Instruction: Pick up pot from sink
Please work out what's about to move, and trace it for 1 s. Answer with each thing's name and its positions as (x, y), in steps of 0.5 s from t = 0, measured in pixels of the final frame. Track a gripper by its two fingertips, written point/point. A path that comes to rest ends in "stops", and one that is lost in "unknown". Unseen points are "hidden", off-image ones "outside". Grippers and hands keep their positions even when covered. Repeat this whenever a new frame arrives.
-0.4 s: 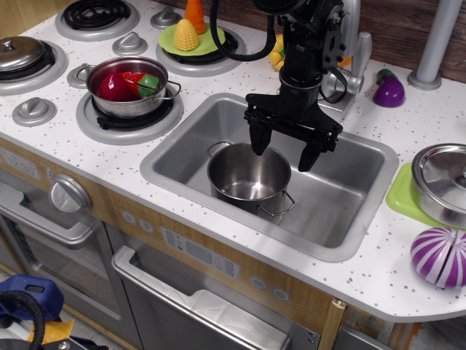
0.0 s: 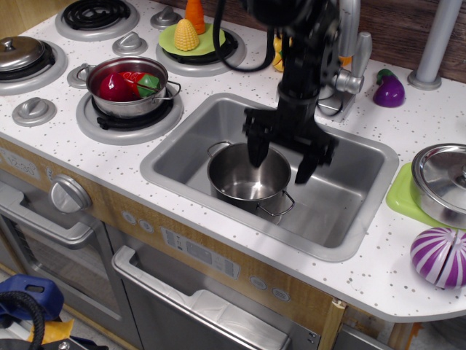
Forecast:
empty steel pot: (250, 180) (247, 179) (236, 175)
black robot gripper: (256, 166)/(299, 183) (251, 180)/(291, 195) (256, 191)/(274, 198)

